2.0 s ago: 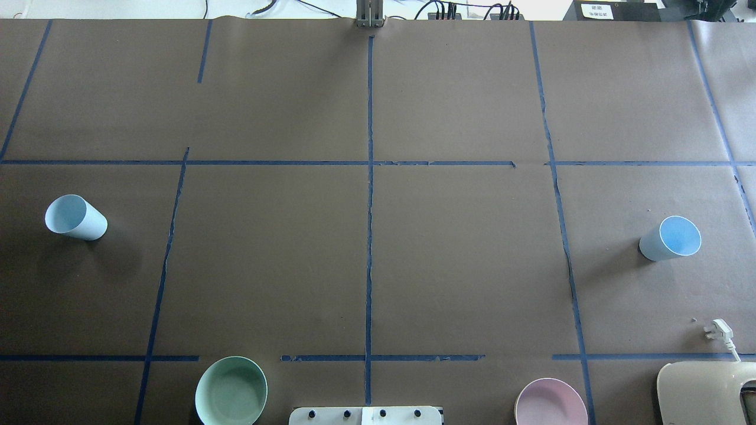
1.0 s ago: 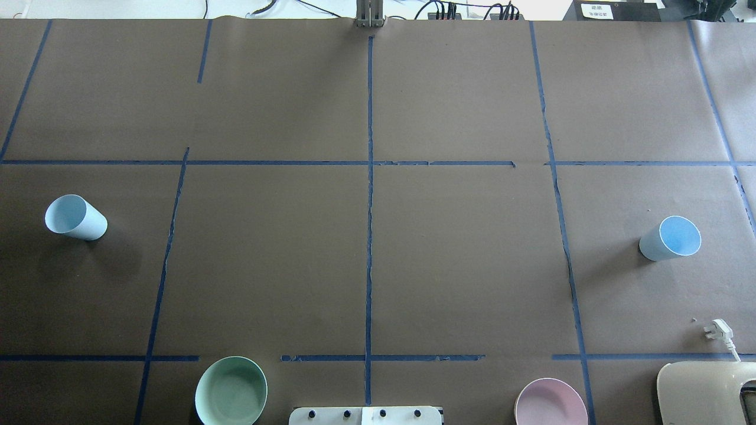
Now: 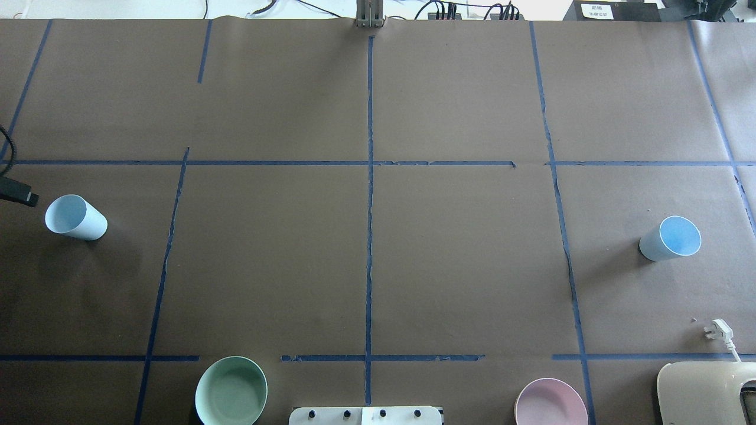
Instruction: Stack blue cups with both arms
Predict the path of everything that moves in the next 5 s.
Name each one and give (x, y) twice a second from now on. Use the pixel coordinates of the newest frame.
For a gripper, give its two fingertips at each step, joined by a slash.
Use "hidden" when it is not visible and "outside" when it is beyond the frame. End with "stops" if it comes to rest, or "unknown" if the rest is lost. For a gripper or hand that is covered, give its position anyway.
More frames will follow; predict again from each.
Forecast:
pale blue cup: (77, 218) (77, 220) (74, 230) (113, 224) (219, 212) (342, 215) (366, 228) stops
robot's left gripper: outside/(33, 201) (29, 228)/(75, 230) (47, 235)/(74, 236) (90, 228)/(92, 228) (201, 215)/(203, 215) (323, 221)/(325, 221) (354, 234)/(359, 234) (333, 223)/(375, 222) (196, 195)/(243, 204) outside/(33, 163) outside

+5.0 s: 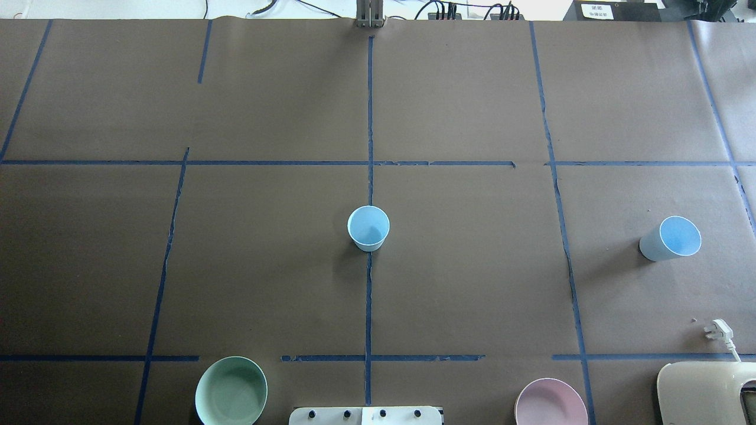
blue cup: (670, 238) (670, 238) (670, 238) (670, 238) (670, 238) (670, 240) (598, 206) (425, 193) (364, 195) (353, 201) (358, 210)
robot's right gripper: outside (728, 196)/outside (692, 220)/(732, 216) (679, 237)/(718, 231) (672, 246)/(702, 239) (675, 241)/(679, 241) (607, 207)/(608, 207) (439, 200)/(441, 200) (365, 202)/(367, 203) (371, 211)/(373, 211) (376, 219)/(378, 219)

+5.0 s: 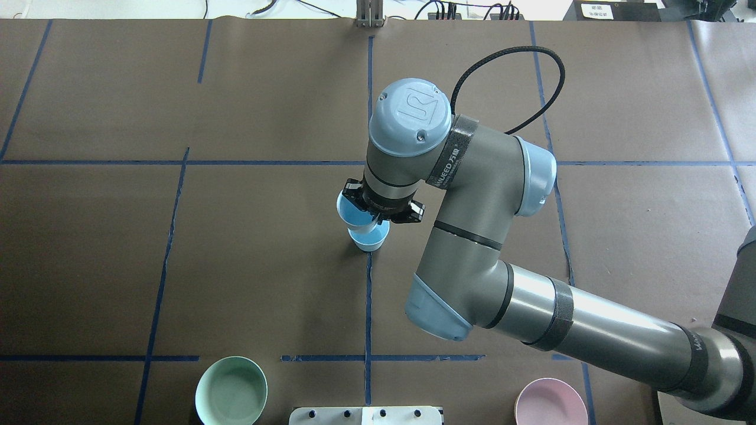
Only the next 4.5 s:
blue cup: (358, 210) (365, 219) (369, 228) stops
robot's right gripper: (377, 219)/(378, 220) (378, 222)/(387, 226) (378, 215)/(417, 225) (500, 169)/(547, 169) (730, 175)/outside outside outside stops

